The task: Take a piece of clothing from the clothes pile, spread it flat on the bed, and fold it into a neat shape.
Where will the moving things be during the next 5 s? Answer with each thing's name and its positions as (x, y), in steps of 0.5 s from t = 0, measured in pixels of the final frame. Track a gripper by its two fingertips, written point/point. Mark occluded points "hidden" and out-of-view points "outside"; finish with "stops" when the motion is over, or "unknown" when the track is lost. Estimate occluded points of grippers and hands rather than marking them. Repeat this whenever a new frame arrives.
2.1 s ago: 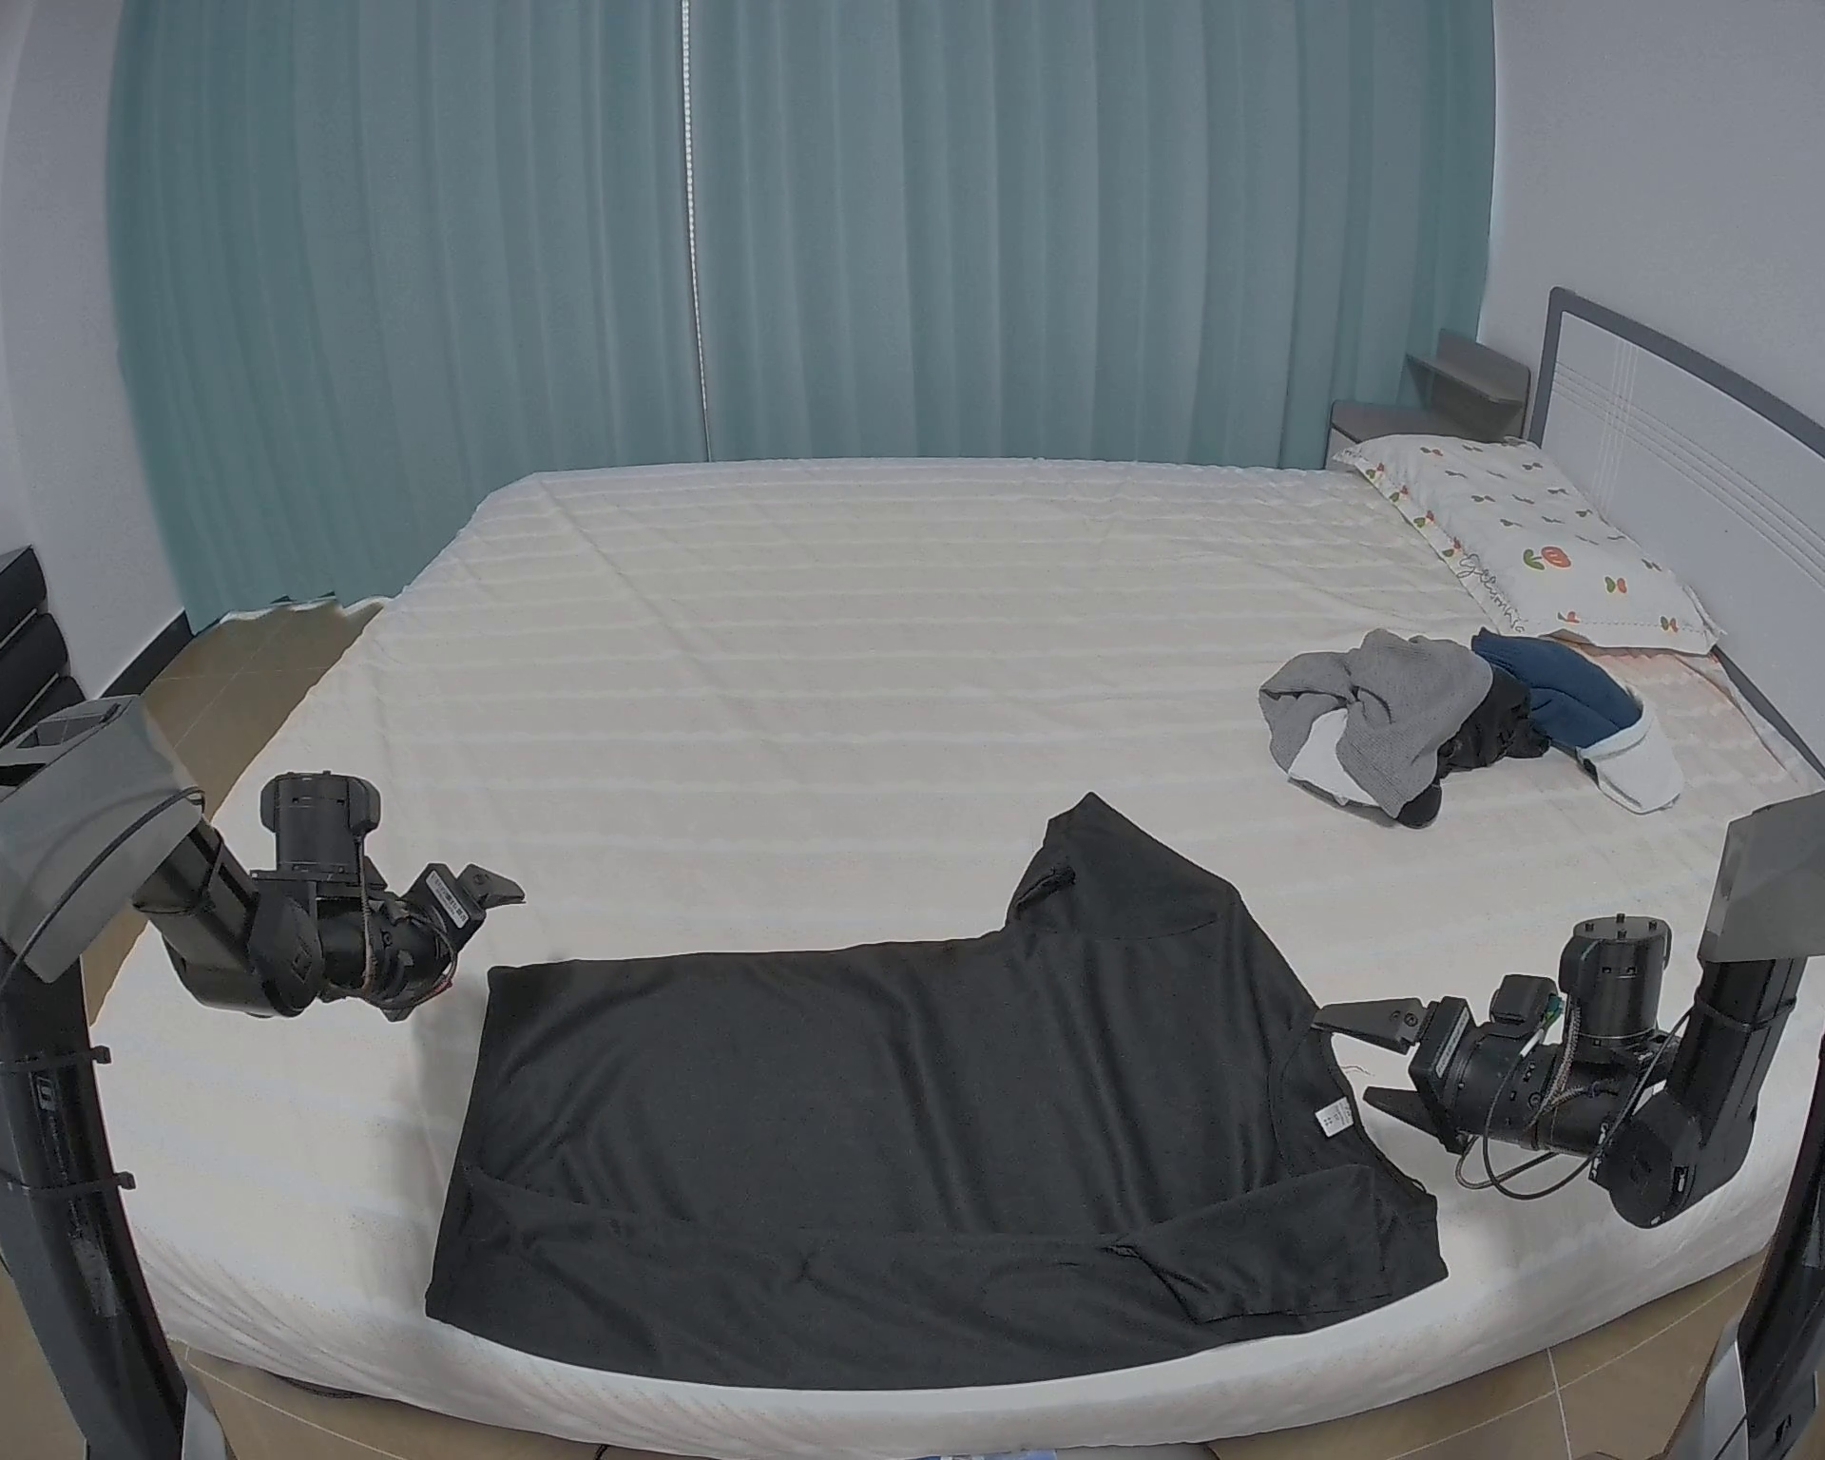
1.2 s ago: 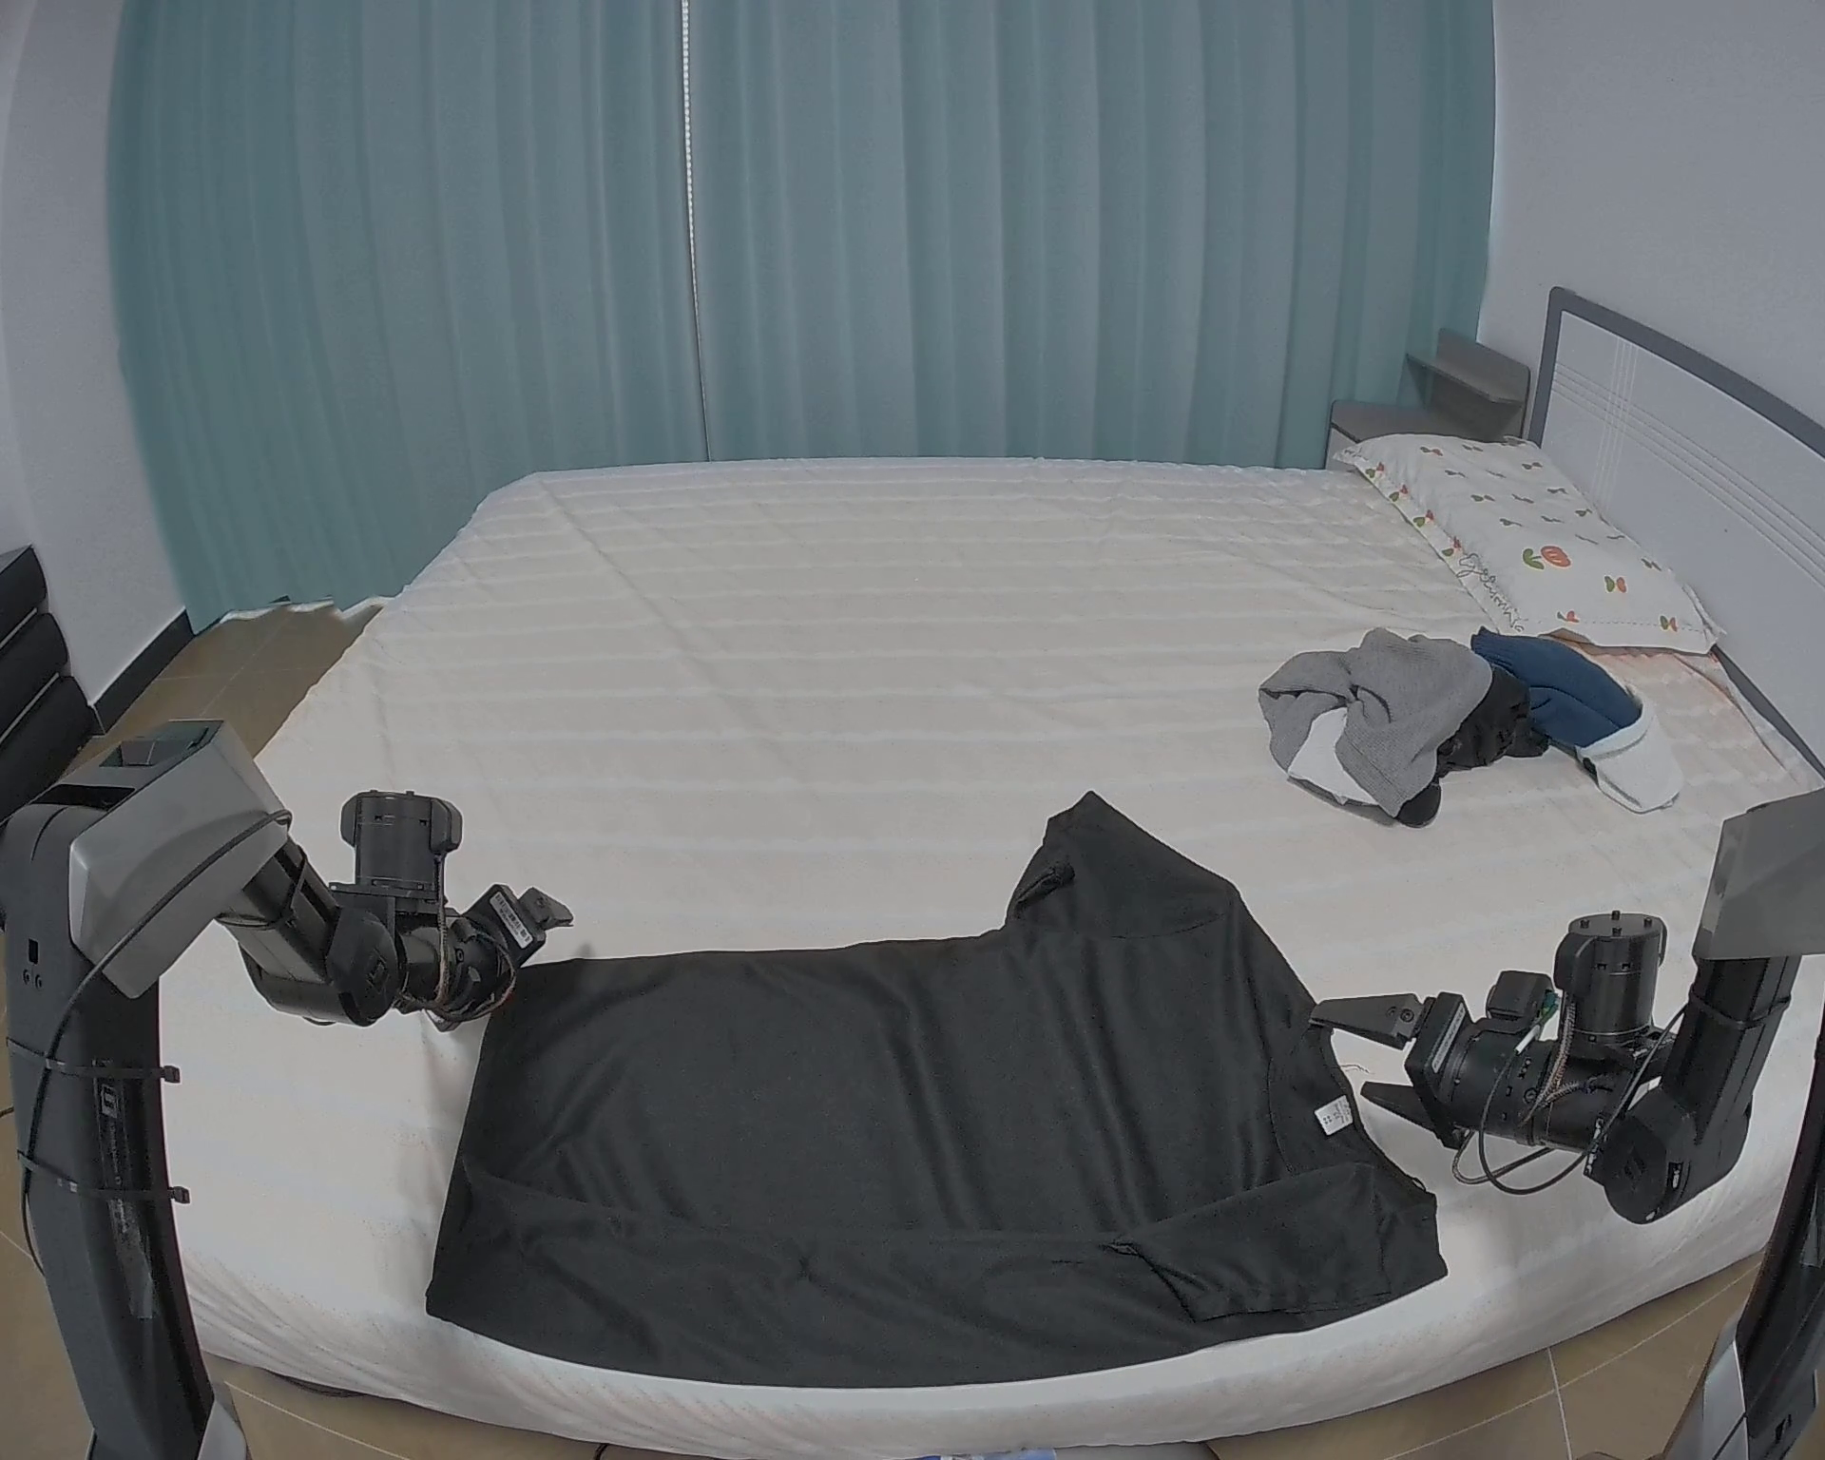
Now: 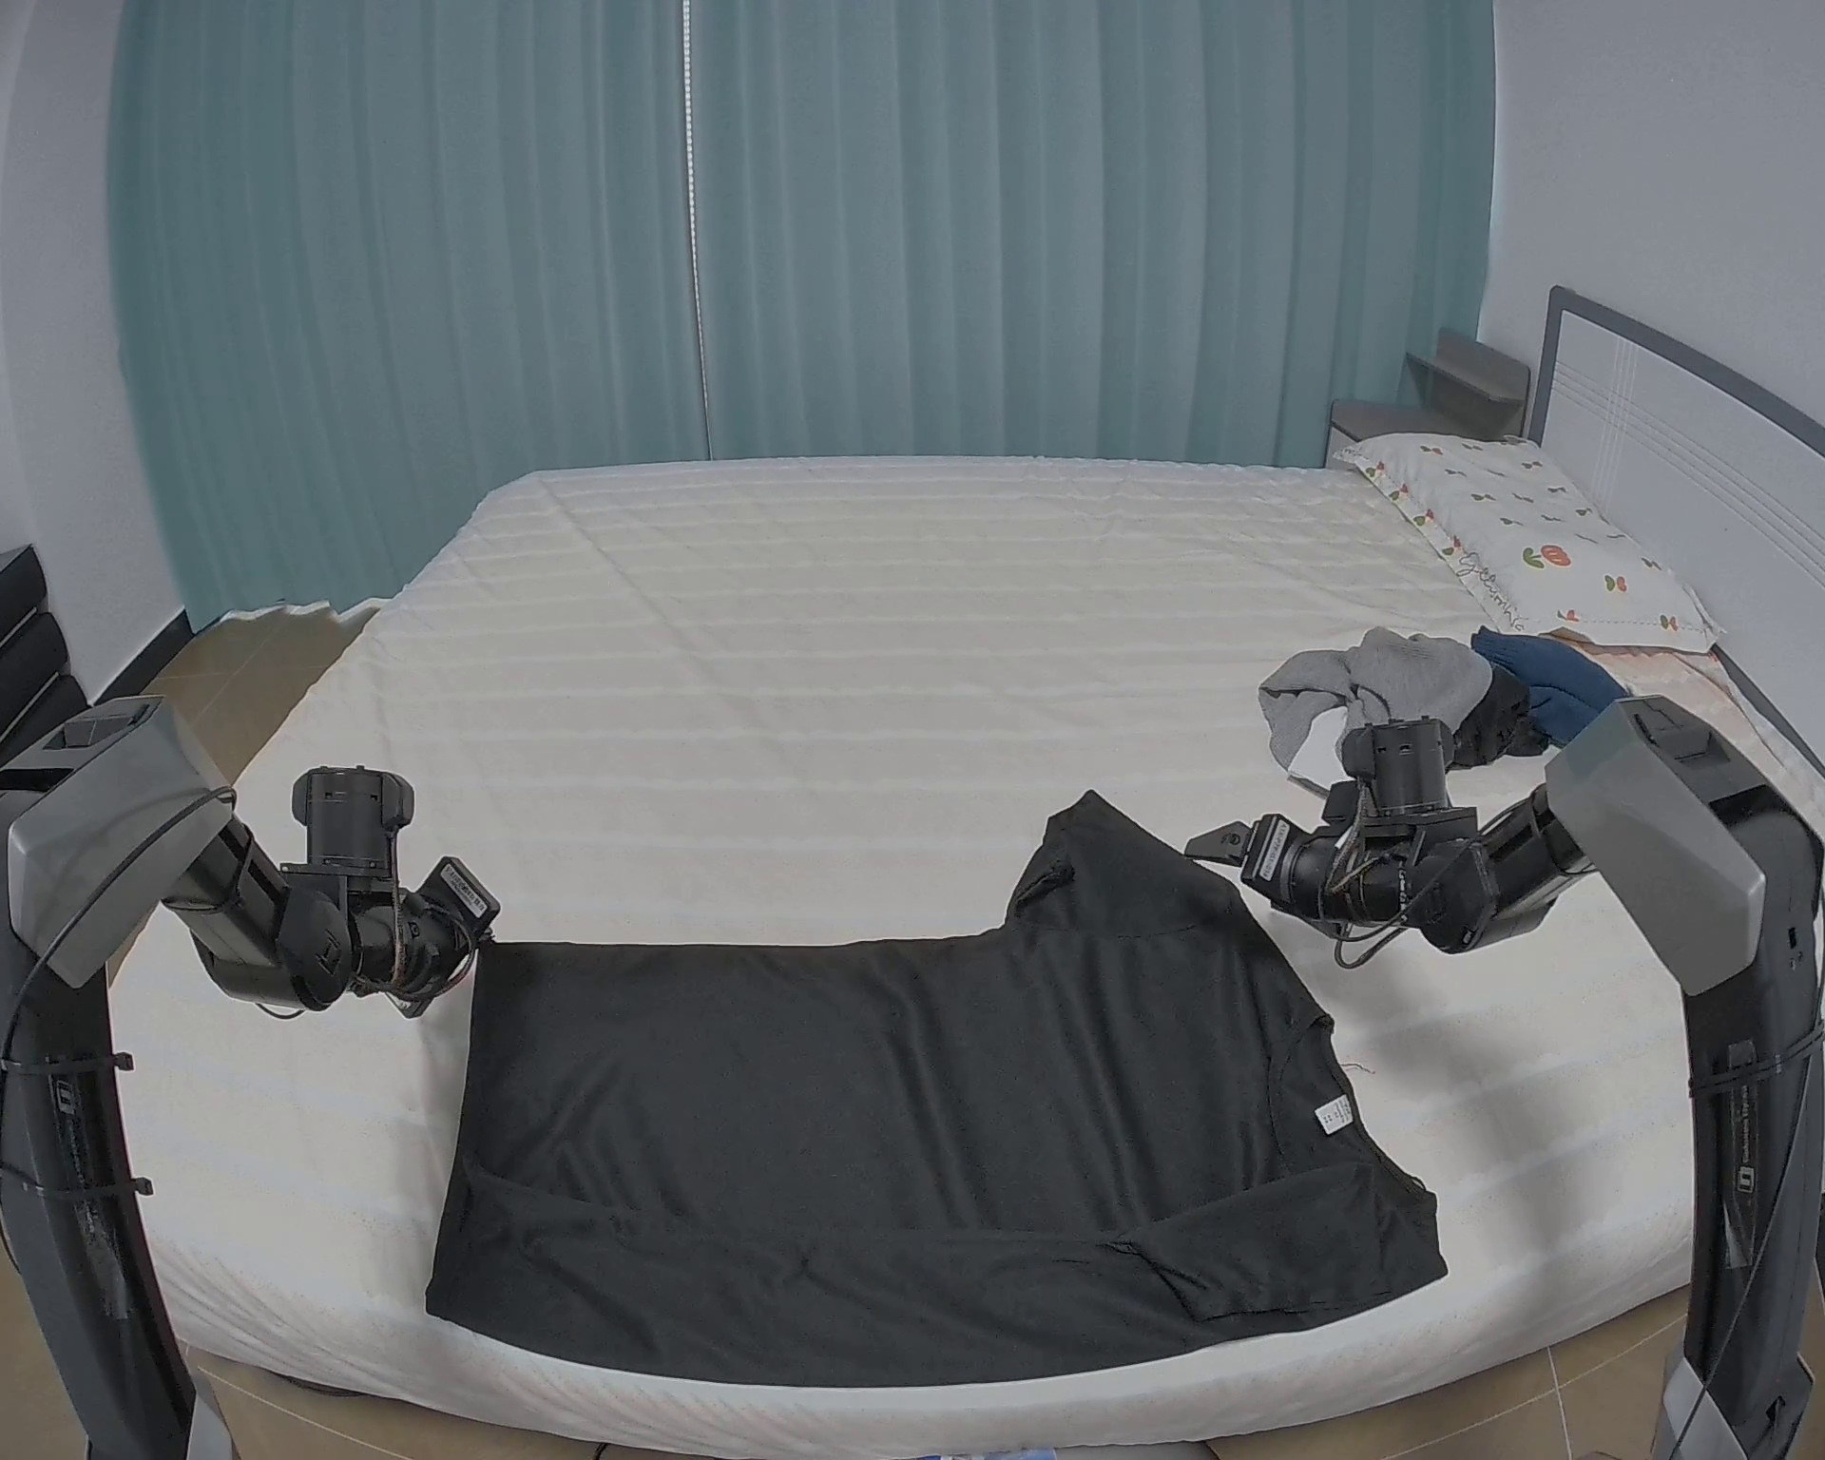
black T-shirt: (930, 1132) (931, 1131) (932, 1129) (930, 1123) (926, 1114) (925, 1113) (927, 1123) (932, 1121) (931, 1146) (936, 1184) (942, 1198)
robot's left gripper: (481, 938)/(484, 933) (479, 940)/(483, 935) (478, 940)/(482, 935) (459, 914)/(463, 909) (442, 902)/(446, 897) (437, 903)/(441, 898) (437, 919)/(442, 914) (444, 919)/(448, 915) (436, 961)/(440, 957) (429, 1067)/(435, 1064) (433, 1150)/(438, 1147)
robot's right gripper: (1190, 838)/(1272, 888) (1180, 843)/(1248, 885) (1226, 862)/(1231, 865) (1252, 799)/(1256, 802) (1266, 788)/(1269, 791) (1286, 774)/(1289, 778) (1294, 825)/(1297, 829) (1330, 816)/(1334, 820) (1339, 870)/(1342, 874) (1355, 1024)/(1359, 1028) (1352, 1102)/(1356, 1104)

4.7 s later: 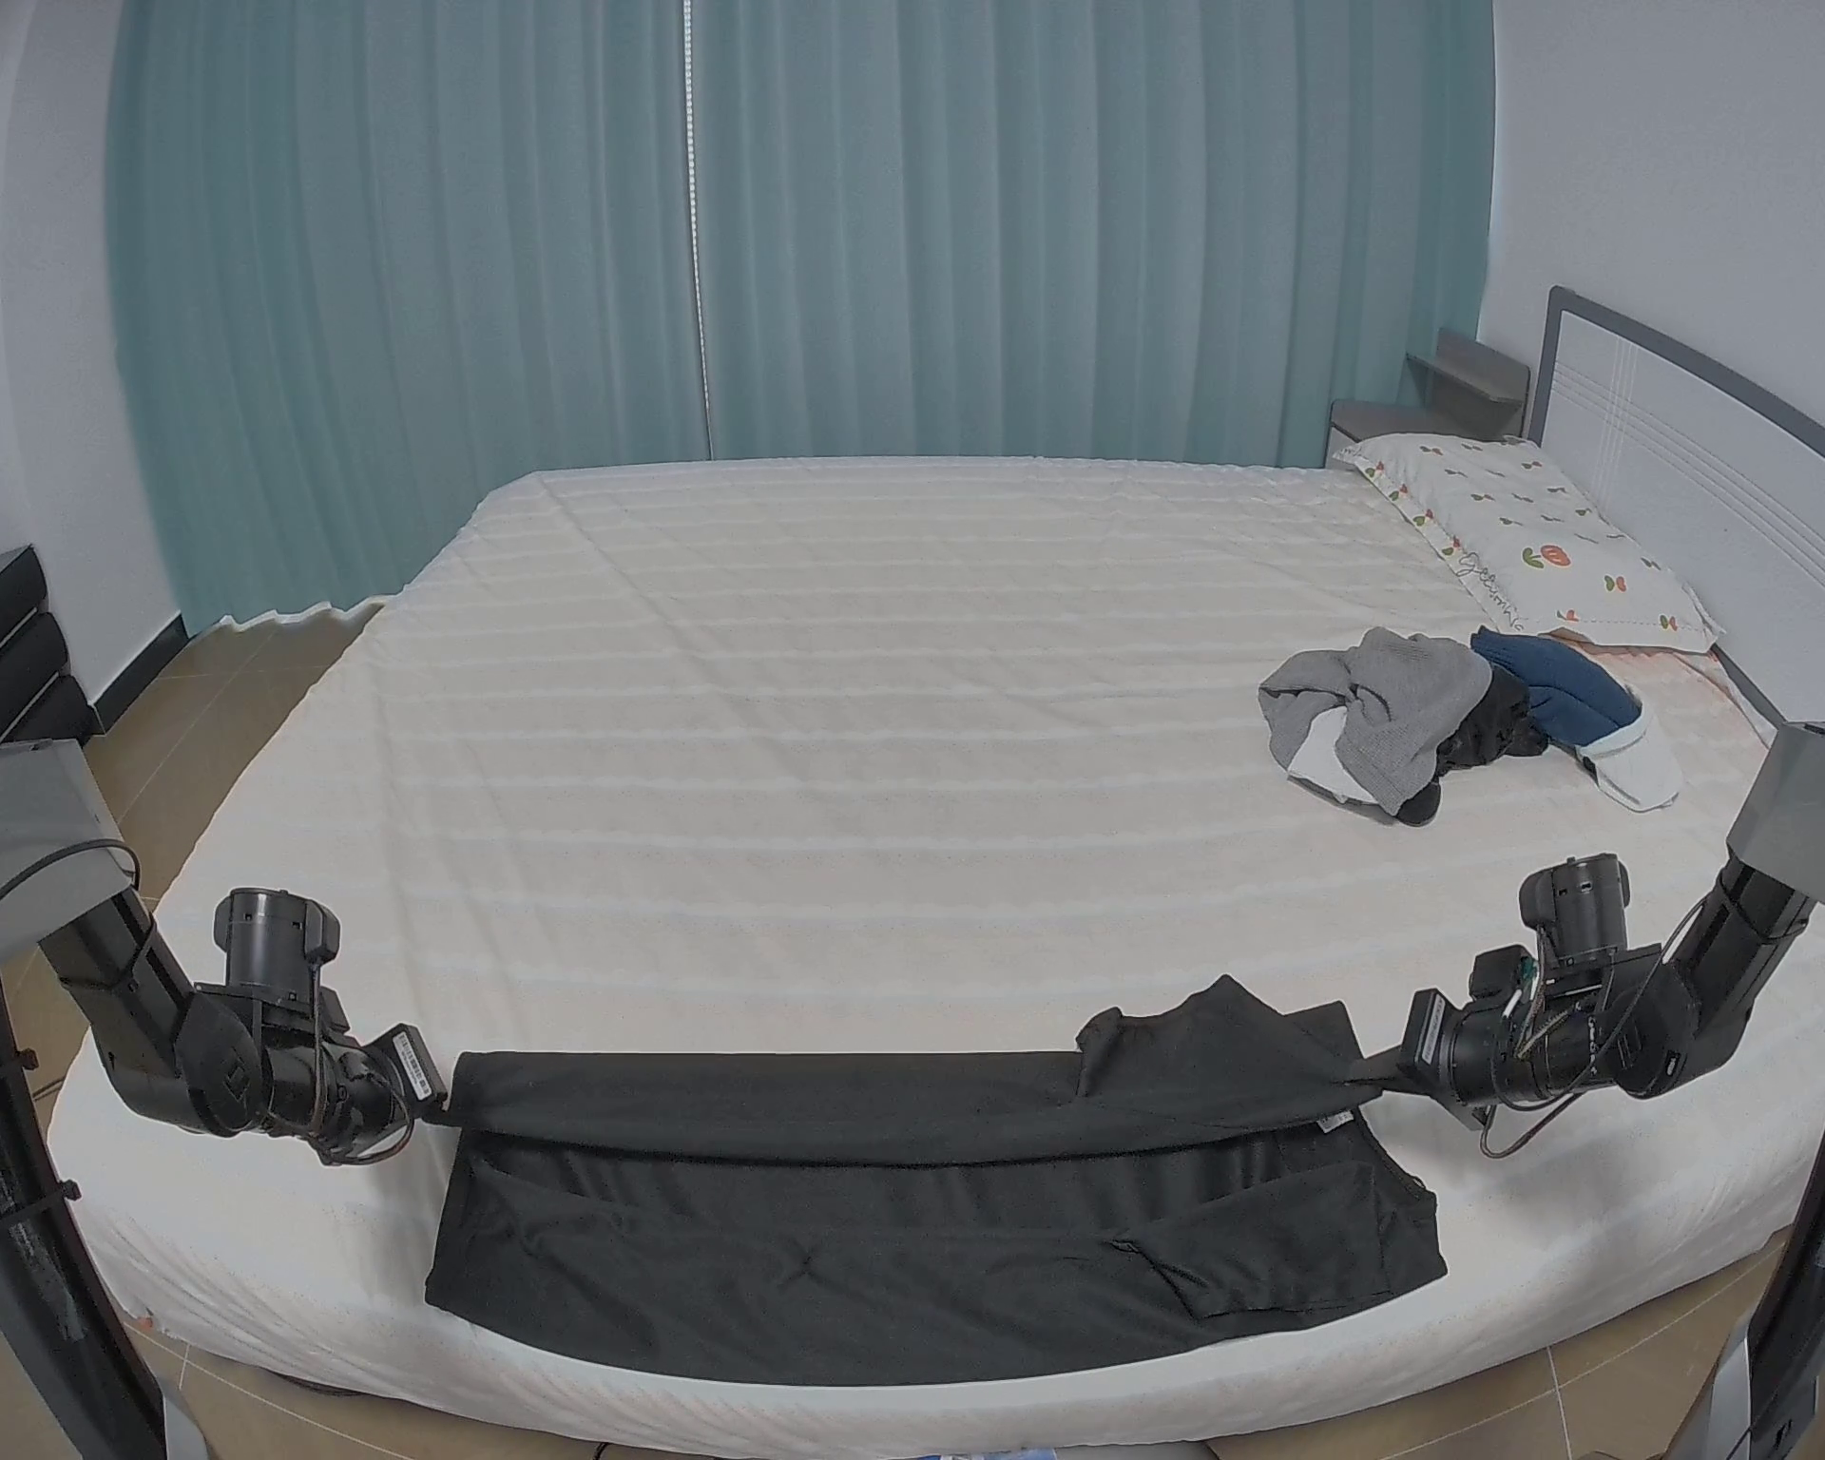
robot's left gripper: (432, 1116)/(437, 1113) (414, 1170)/(461, 1146) (382, 1136)/(475, 1075) (437, 1098)/(526, 1030) (479, 1071)/(484, 1067) (462, 1046)/(466, 1041) (463, 1053)/(468, 1048) (465, 1060)/(469, 1055) (437, 1096)/(501, 1029) (423, 1109)/(494, 1023) (421, 1119)/(491, 1034)
robot's right gripper: (1357, 1070)/(1361, 1073) (1338, 1088)/(1373, 1114) (1341, 980)/(1399, 1065) (1347, 970)/(1399, 1059) (1342, 987)/(1395, 1075) (1326, 975)/(1382, 1060) (1320, 998)/(1353, 1043) (1342, 995)/(1345, 999) (1326, 963)/(1374, 1029) (1295, 969)/(1362, 1031) (1248, 1007)/(1329, 1048)

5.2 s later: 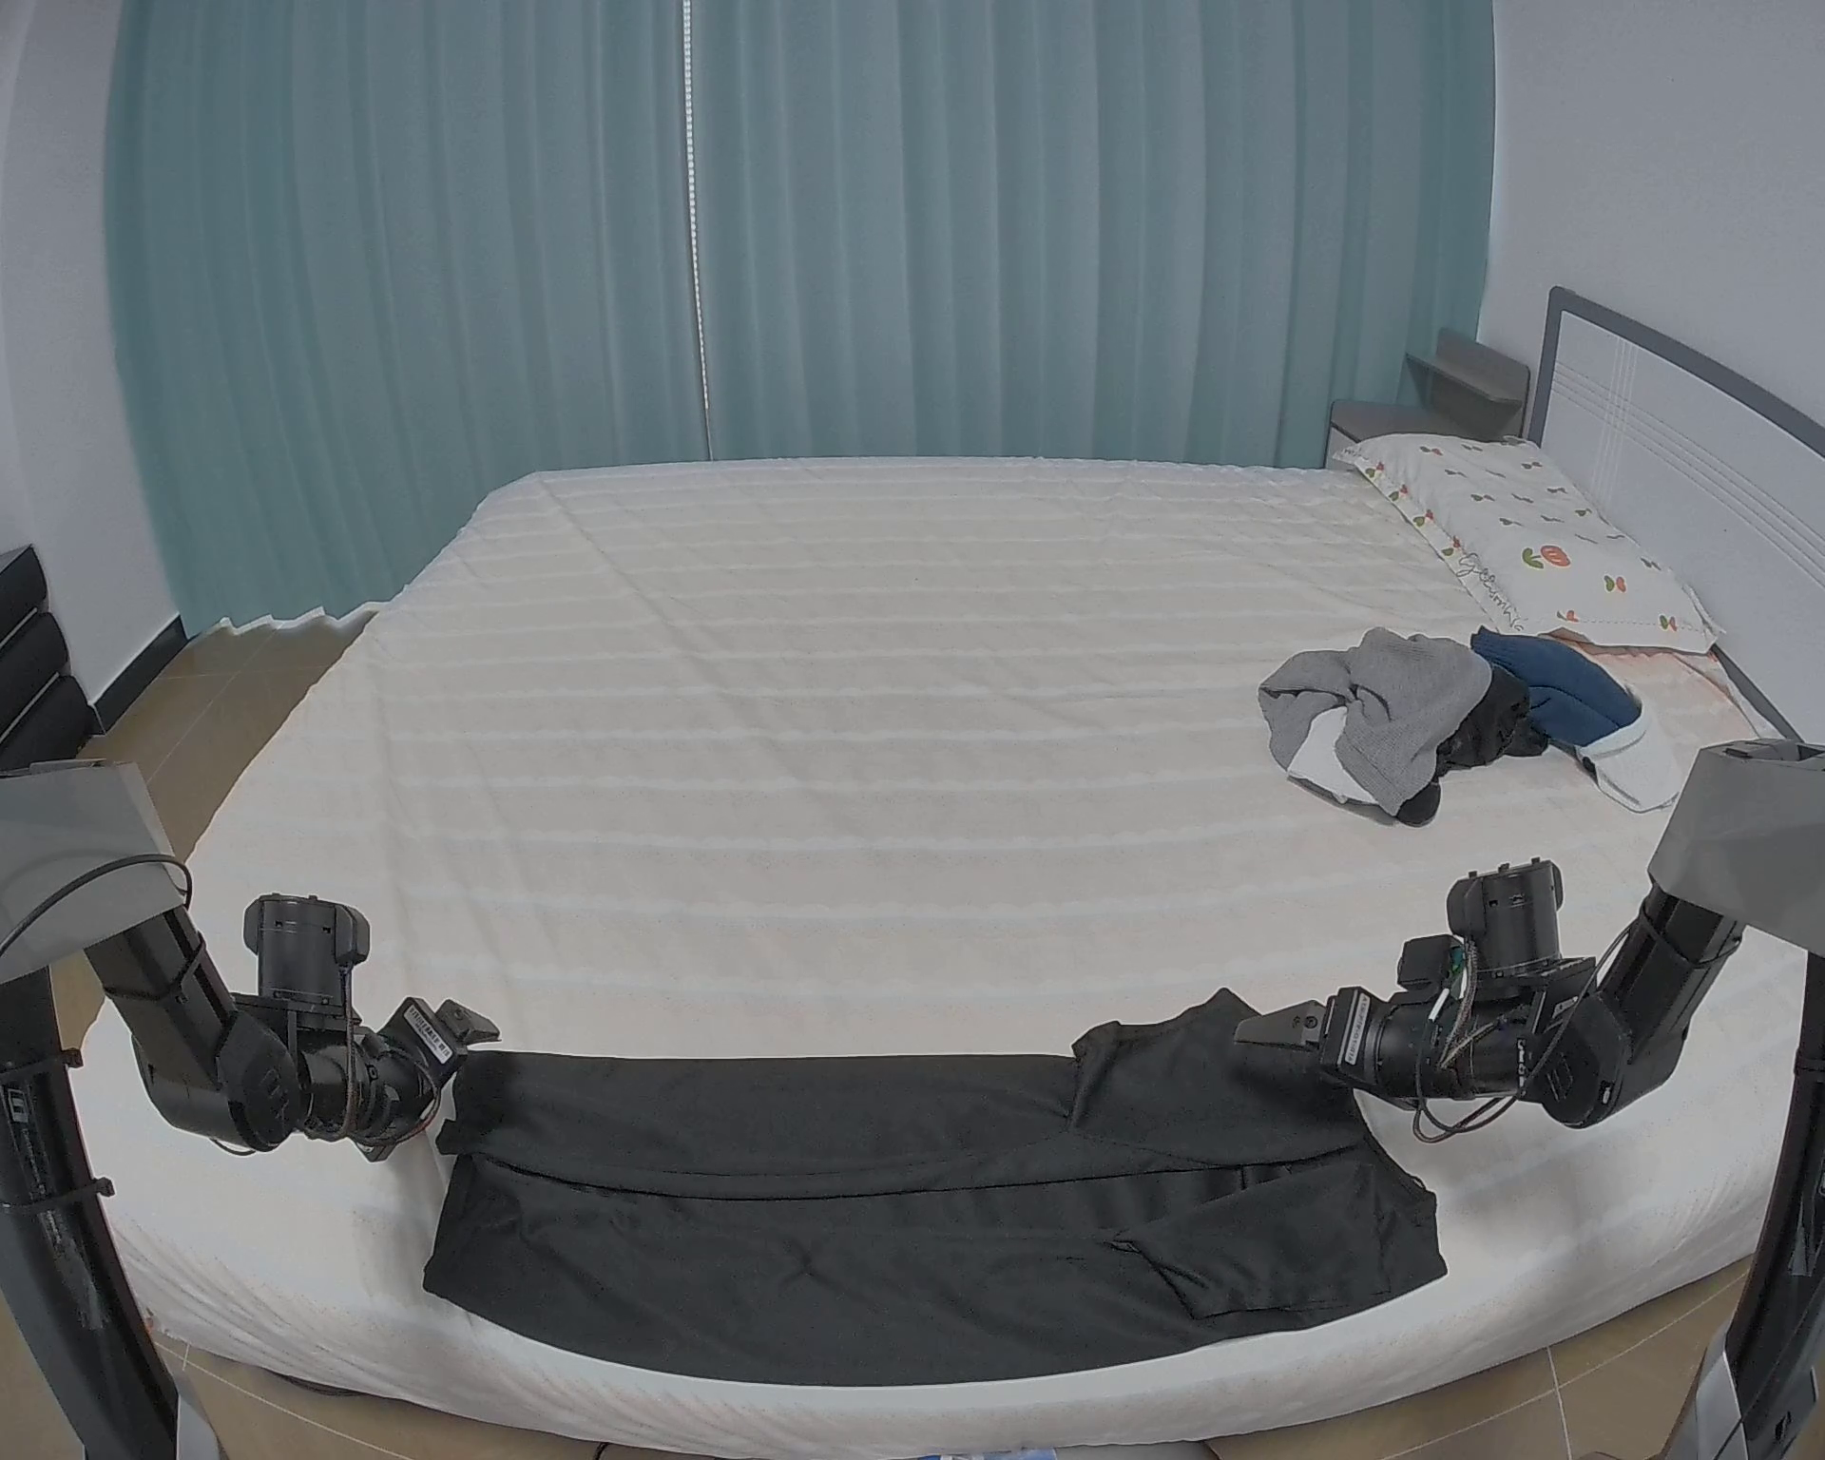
robot's left gripper: (421, 1121)/(492, 1035) (417, 1115)/(488, 1030) (390, 1102)/(466, 1021) (422, 1157)/(511, 1087) (482, 1134)/(488, 1129) (474, 1117)/(478, 1112) (466, 1078)/(470, 1072) (460, 1044)/(464, 1038) stops
robot's right gripper: (1242, 1024)/(1322, 1064) (1294, 1078)/(1298, 1080) (1334, 1108)/(1338, 1110) (1337, 1113)/(1341, 1114) (1337, 1110)/(1341, 1112) (1317, 1043)/(1389, 1106) (1281, 990)/(1356, 1080) (1212, 1048)/(1290, 1141) (1210, 1075)/(1291, 1164) (1197, 1094)/(1283, 1179) (1229, 1043)/(1310, 1132)

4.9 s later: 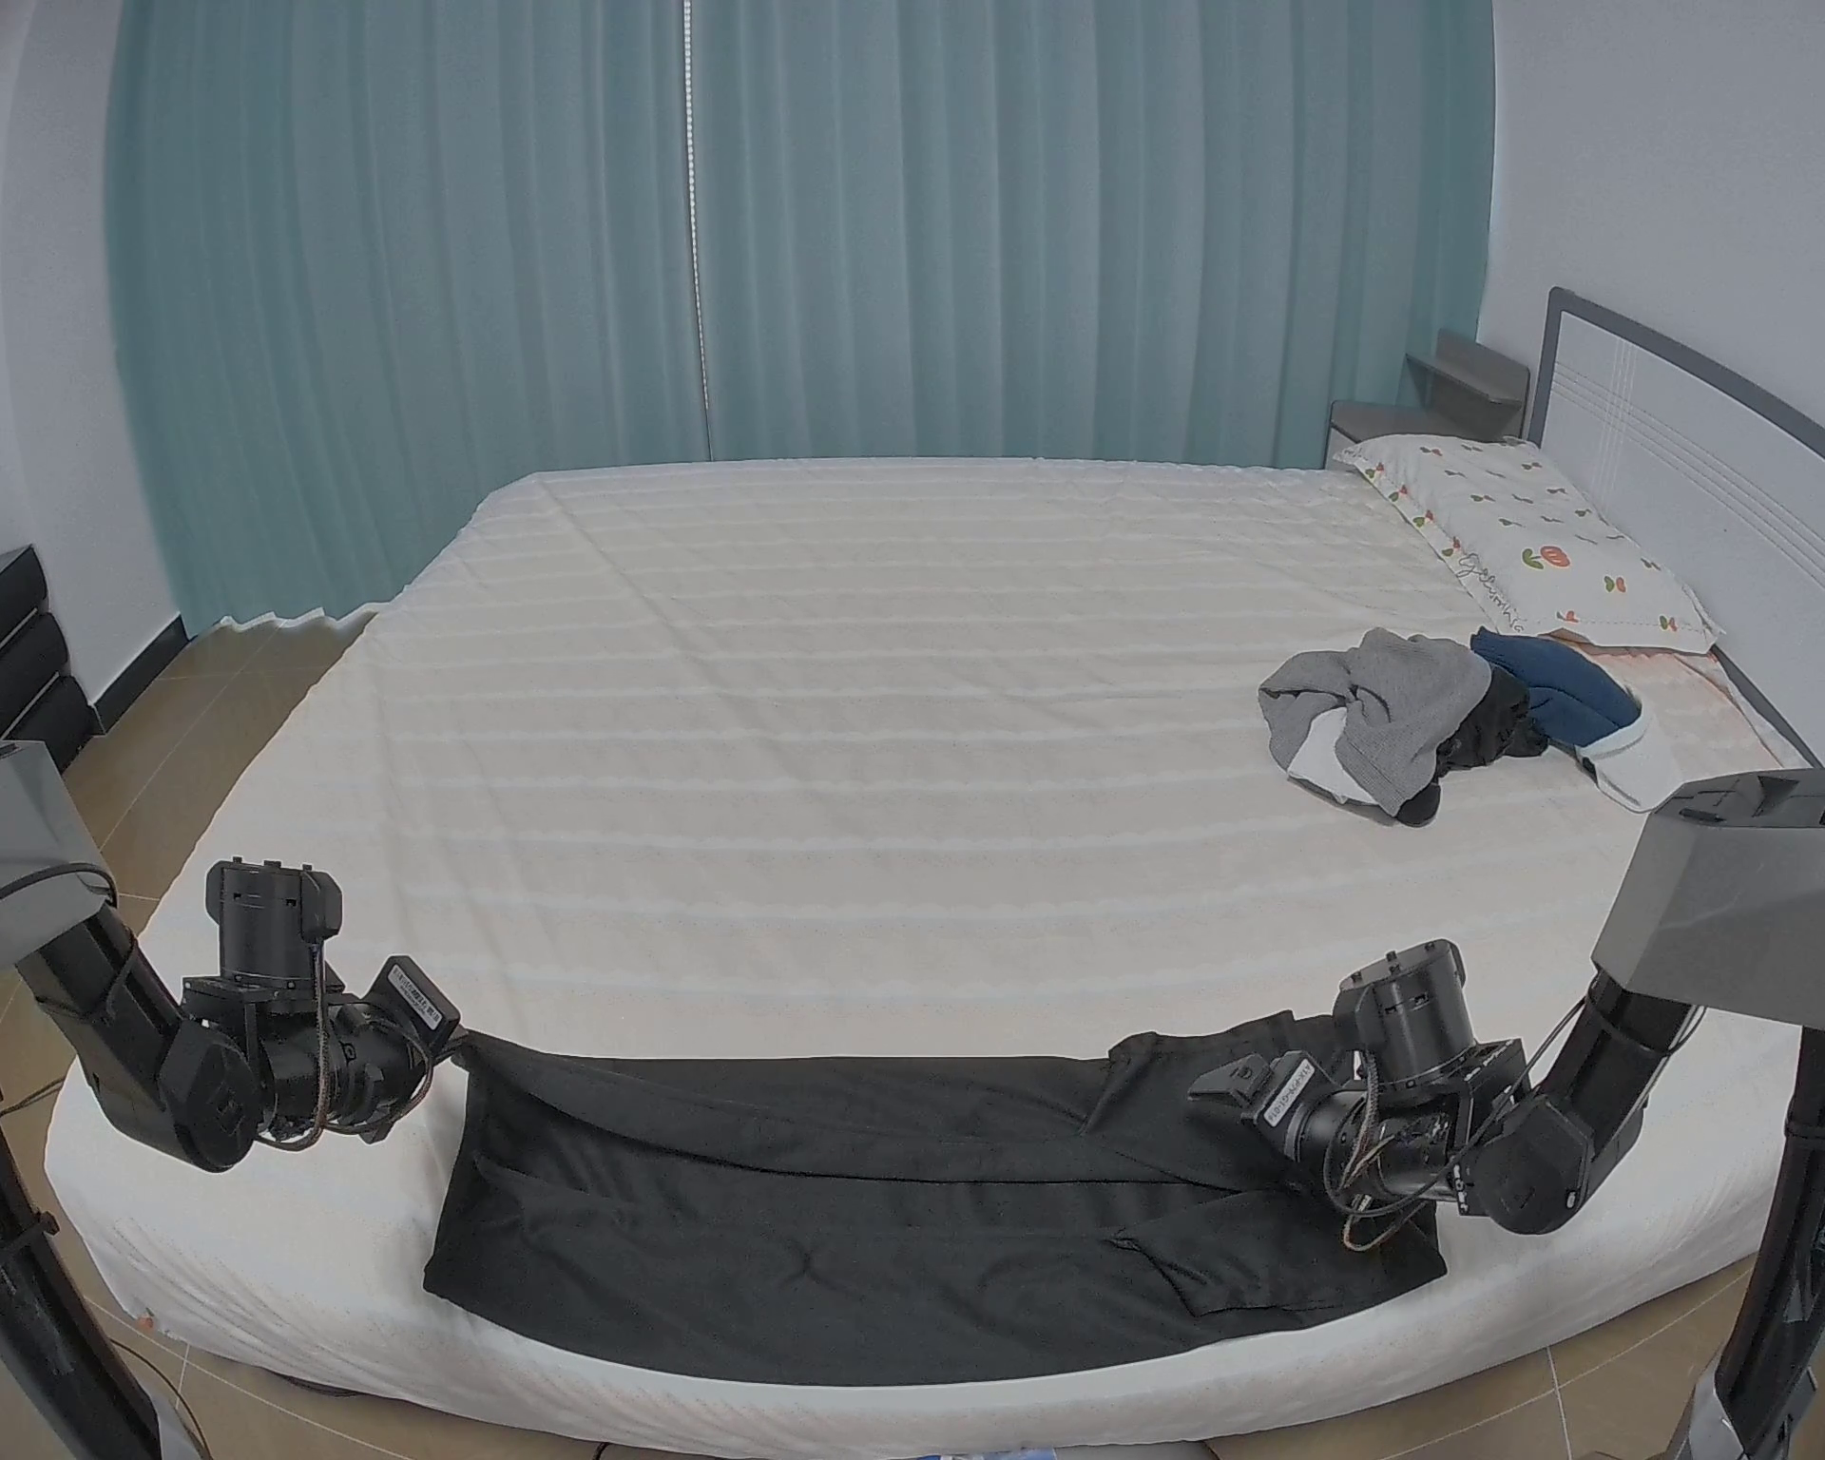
robot's left gripper: (457, 1041)/(461, 1035) (451, 1024)/(455, 1017) (449, 1020)/(453, 1014) stops
robot's right gripper: (1212, 1065)/(1293, 1154) (1287, 1047)/(1373, 1122) (1295, 1095)/(1345, 1131) (1349, 1062)/(1354, 1066) (1366, 1069)/(1370, 1074) (1370, 1099)/(1374, 1104) (1335, 1081)/(1399, 1148) (1276, 1028)/(1345, 1132) (1233, 1051)/(1300, 1157) (1236, 1064)/(1306, 1170) (1218, 1082)/(1290, 1187)

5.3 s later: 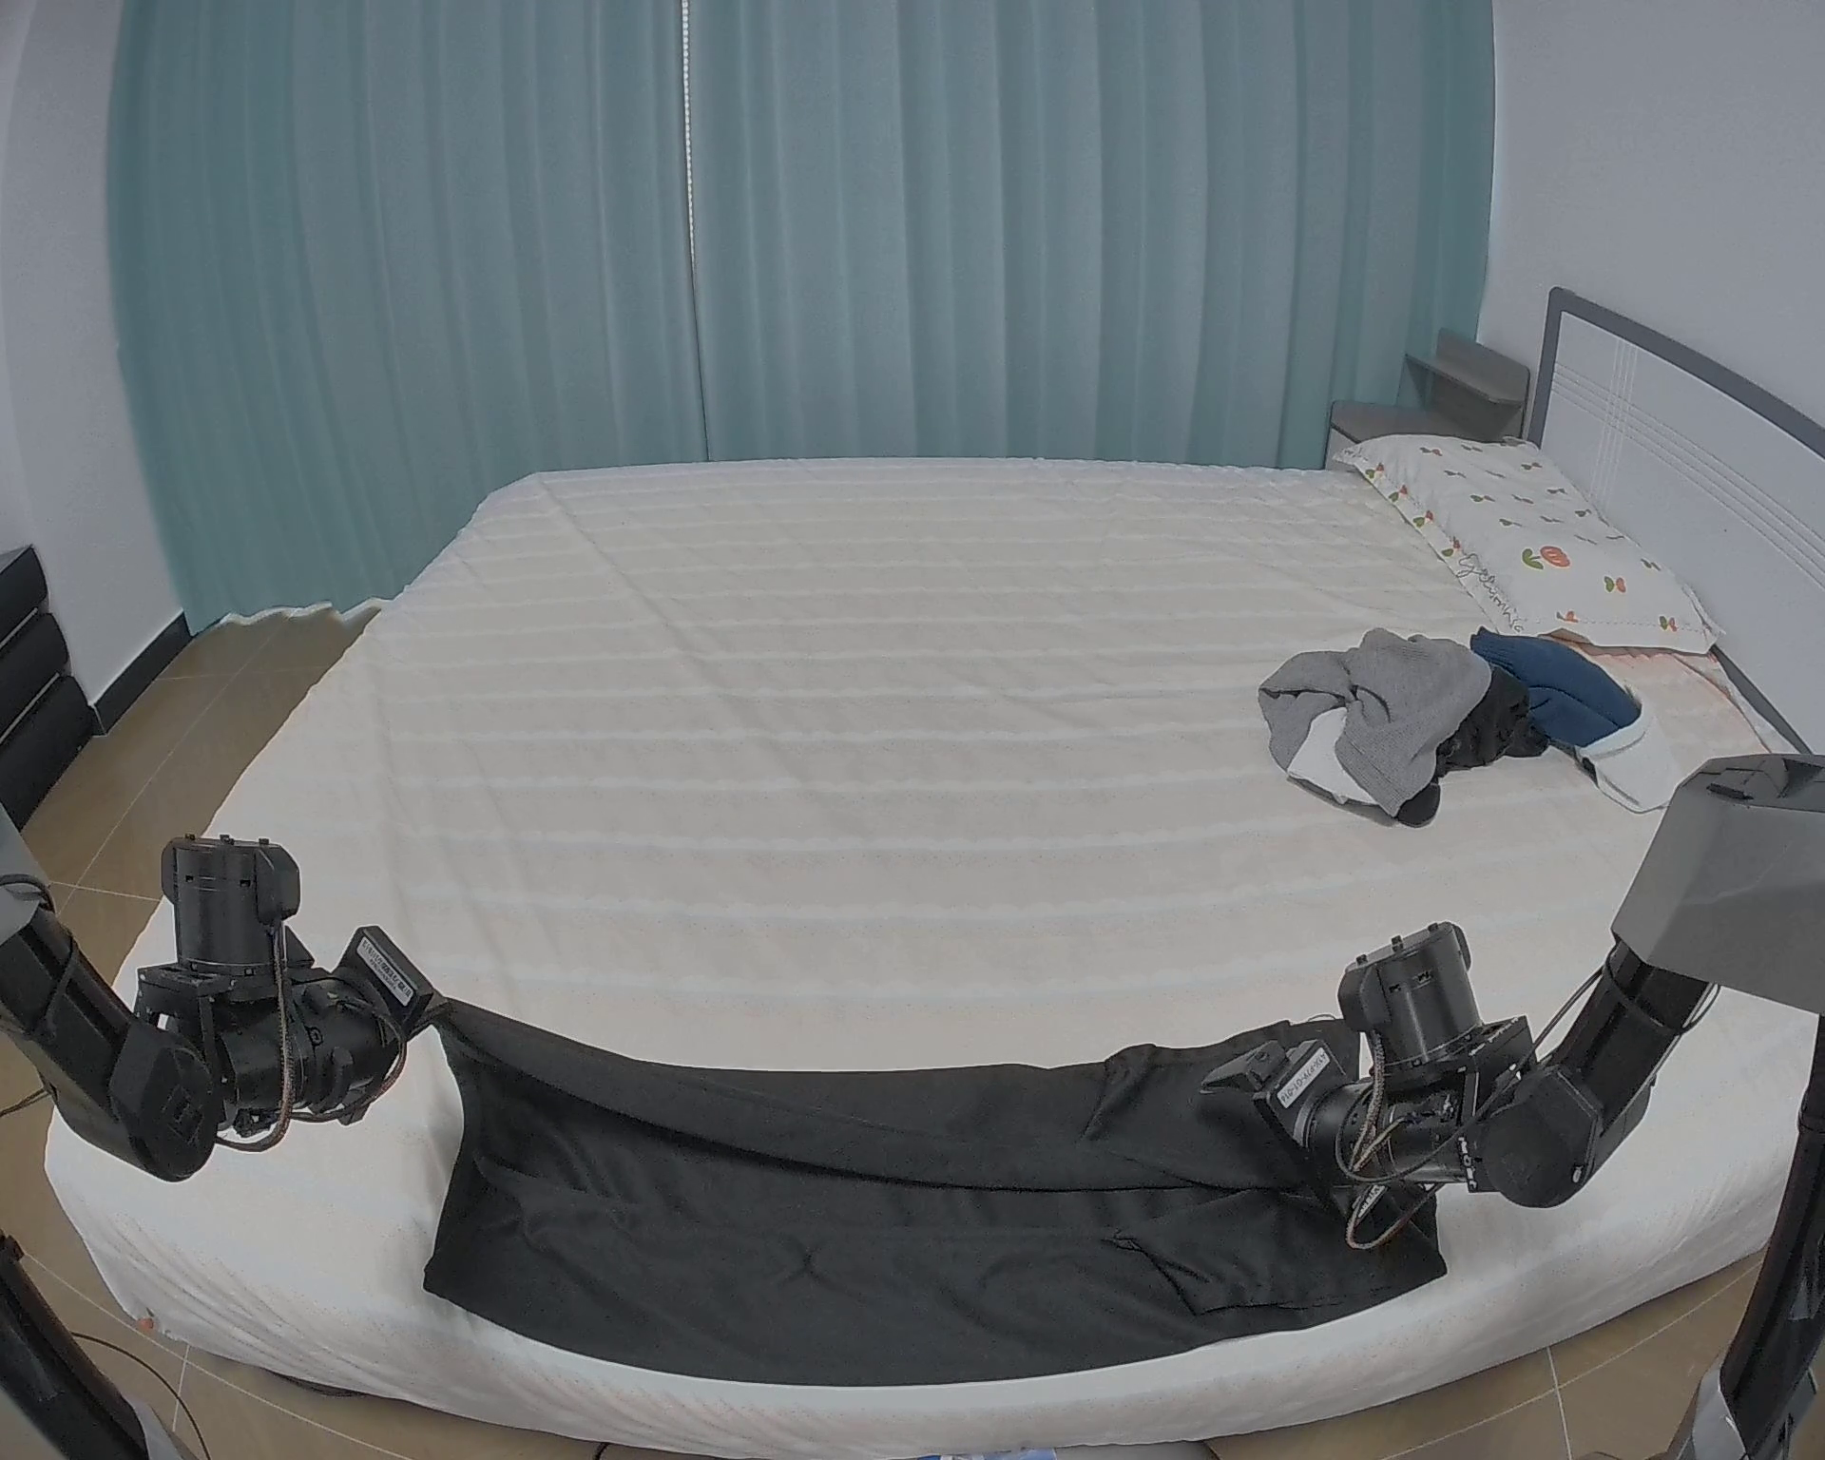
black T-shirt: (932, 1206) (932, 1203) (922, 1162) (912, 1121) (915, 1109) (915, 1155) (925, 1175) (934, 1196) (941, 1212) stops
robot's left gripper: (435, 1009)/(439, 1003) (435, 1009)/(439, 1003) (431, 935)/(435, 928) (404, 899)/(407, 892) (399, 903)/(403, 897) (400, 983)/(405, 978) (423, 1131)/(428, 1127) (430, 1161)/(435, 1157) (376, 1154)/(468, 1089) (418, 1098)/(507, 1028) (479, 1086)/(496, 1072)
robot's right gripper: (1214, 1069)/(1284, 1173) (1259, 1110)/(1263, 1116) (1304, 962)/(1307, 968) (1295, 850)/(1298, 856) (1296, 823)/(1300, 828) (1314, 934)/(1318, 939) (1321, 1106)/(1326, 1110) (1312, 1122)/(1325, 1133) (1307, 1023)/(1385, 1106) (1339, 1009)/(1403, 1100) (1344, 1020)/(1403, 1109)

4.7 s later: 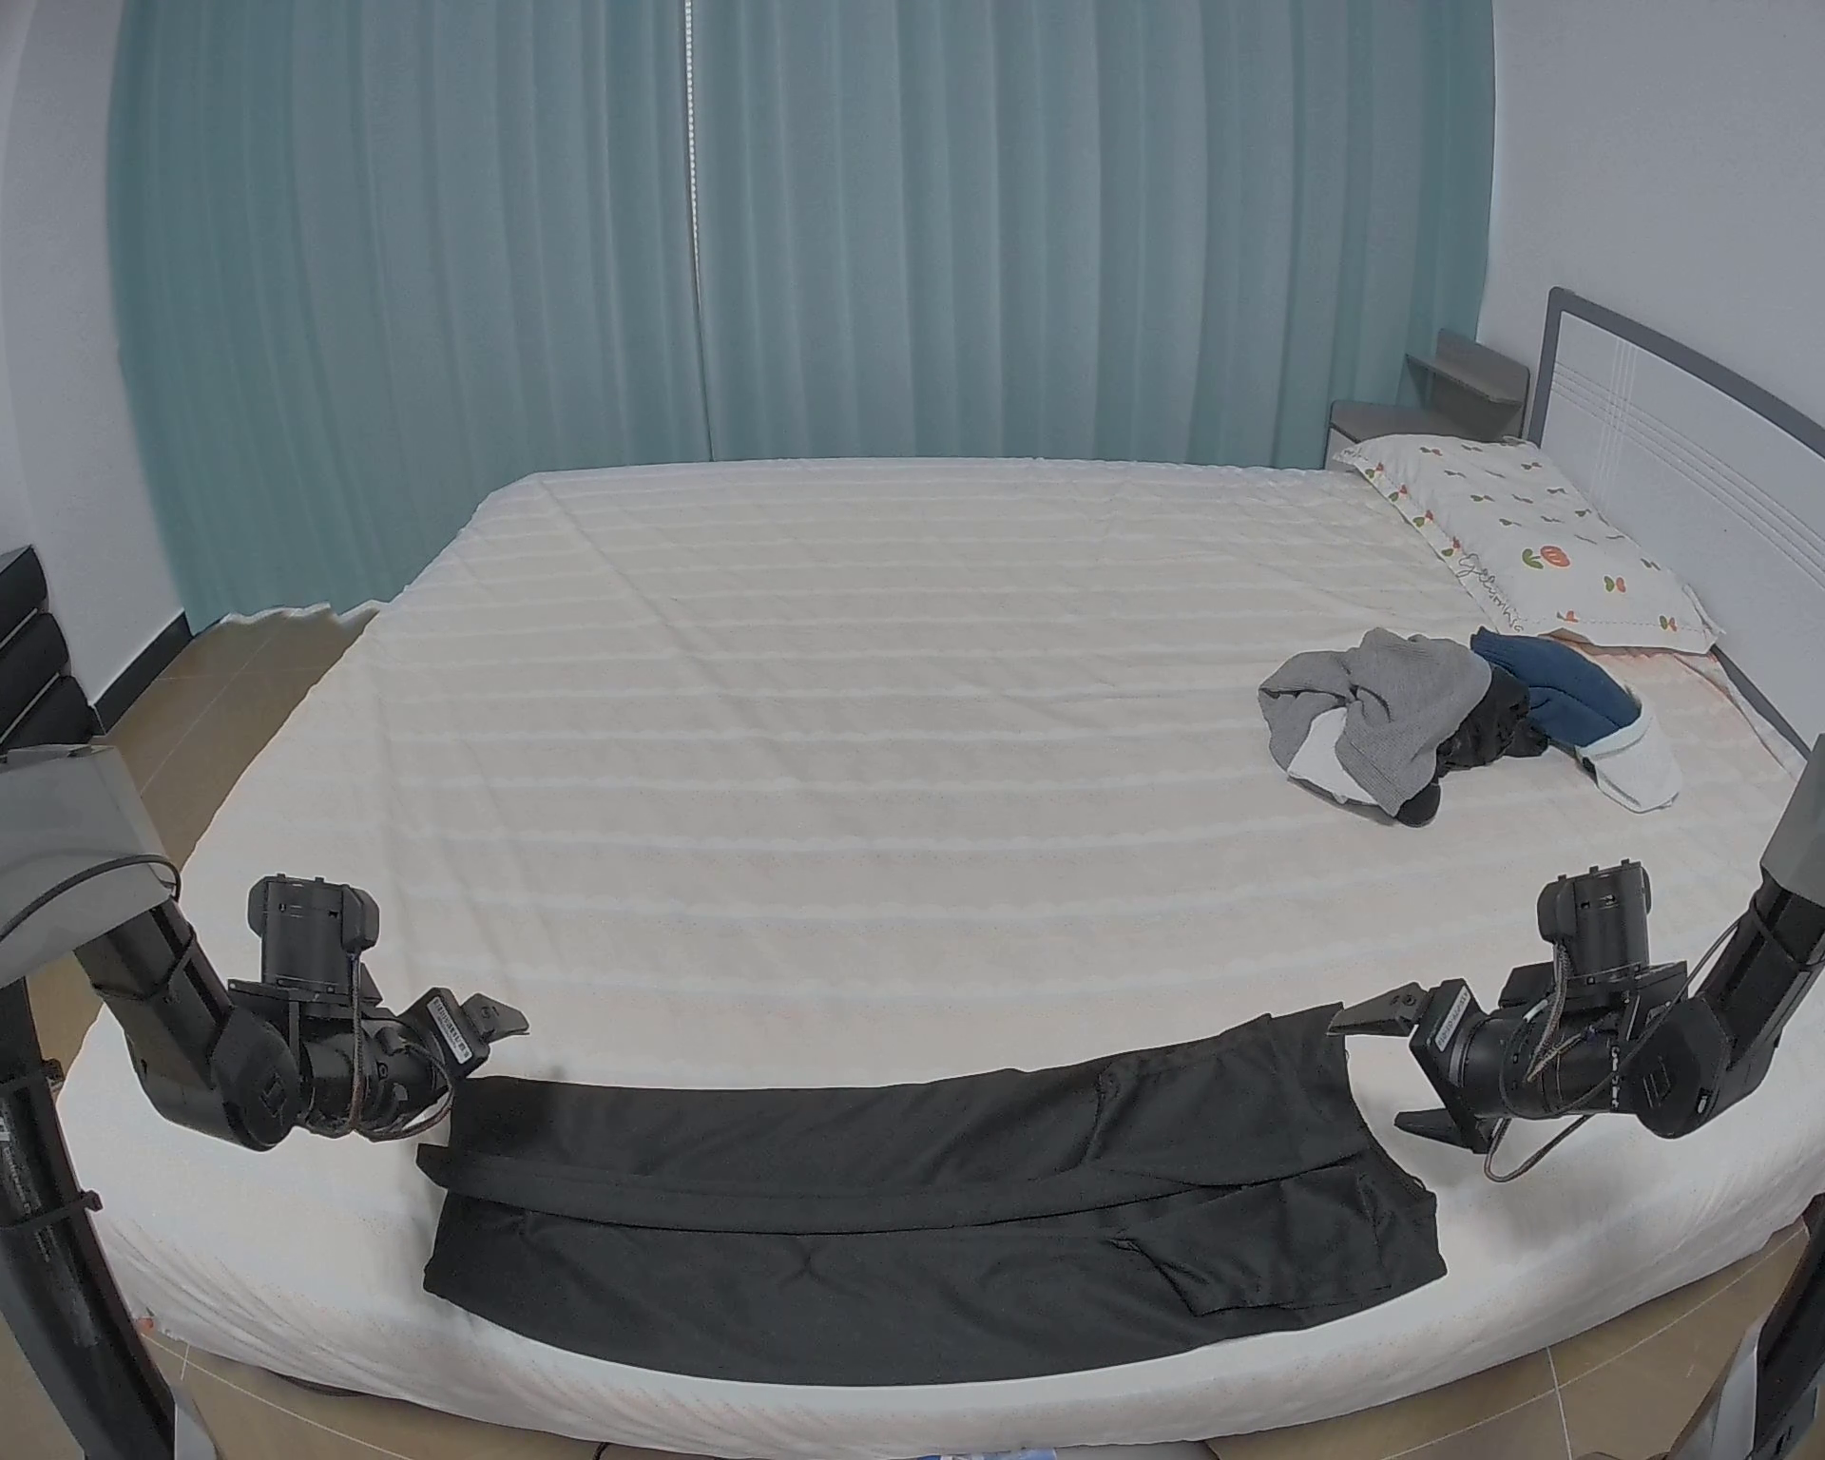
robot's left gripper: (436, 1098)/(524, 1029) (475, 1072)/(479, 1068) (457, 1032)/(461, 1027) (430, 1083)/(499, 996) (406, 1107)/(481, 1021) (424, 1230)/(505, 1152) (444, 1214)/(490, 1173) (431, 1249)/(436, 1246) (409, 1264)/(454, 1241) (381, 1193)/(474, 1135) (432, 1131)/(531, 1095)
robot's right gripper: (1340, 1013)/(1402, 1104) (1341, 1030)/(1400, 1118) (1321, 1025)/(1379, 1110) (1333, 1099)/(1337, 1103) (1335, 1073)/(1365, 1112) (1345, 1050)/(1400, 1133) stops

